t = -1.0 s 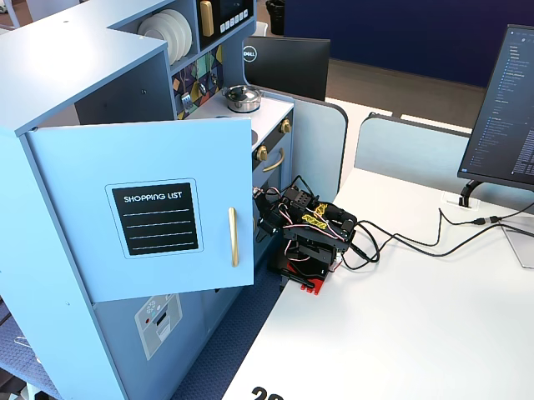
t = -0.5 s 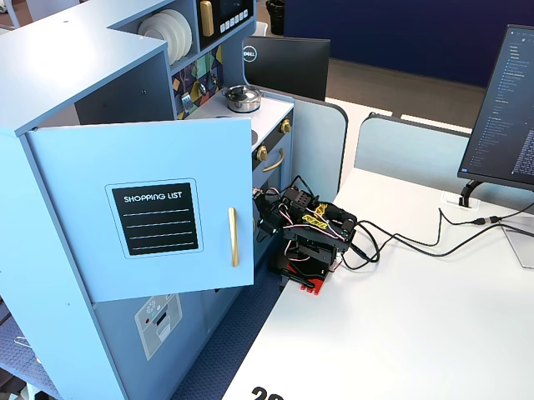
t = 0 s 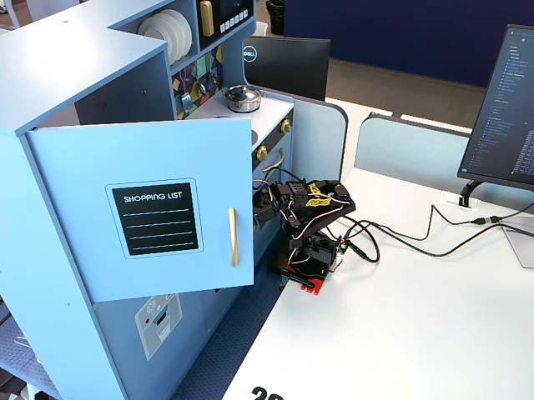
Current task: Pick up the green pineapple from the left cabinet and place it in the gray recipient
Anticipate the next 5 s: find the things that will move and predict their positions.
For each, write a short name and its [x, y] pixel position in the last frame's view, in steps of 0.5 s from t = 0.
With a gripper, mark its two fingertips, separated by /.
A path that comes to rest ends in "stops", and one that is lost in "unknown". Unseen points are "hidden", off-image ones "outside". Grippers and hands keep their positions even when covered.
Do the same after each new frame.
black robot gripper: [227, 222]/[227, 227] [215, 202]/[215, 209] [203, 193]/[203, 210] [192, 192]/[193, 212] [182, 195]/[184, 216] [172, 200]/[175, 218] [166, 205]/[168, 218] [177, 198]/[178, 208] [199, 183]/[200, 192] [223, 161]/[221, 170] [240, 125]/[233, 131]

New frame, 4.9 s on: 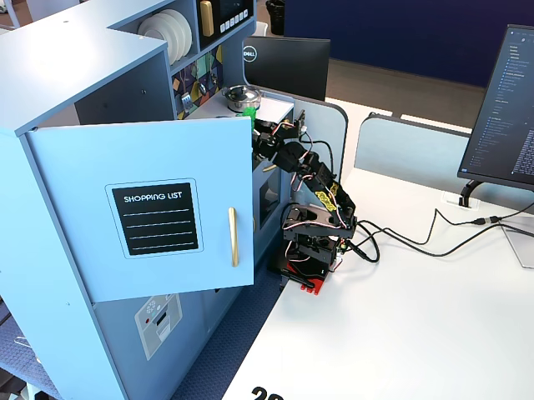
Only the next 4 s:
green toy pineapple: [247, 123] [214, 126] [194, 130] hidden hidden hidden hidden hidden hidden
black robot gripper: [246, 124]/[239, 131] [216, 126]/[209, 134] [197, 130]/[190, 137] [197, 127]/[185, 139] [210, 156]/[199, 166] [224, 193]/[218, 200] [238, 228]/[235, 232] [241, 235]/[238, 239] [241, 234]/[239, 238]

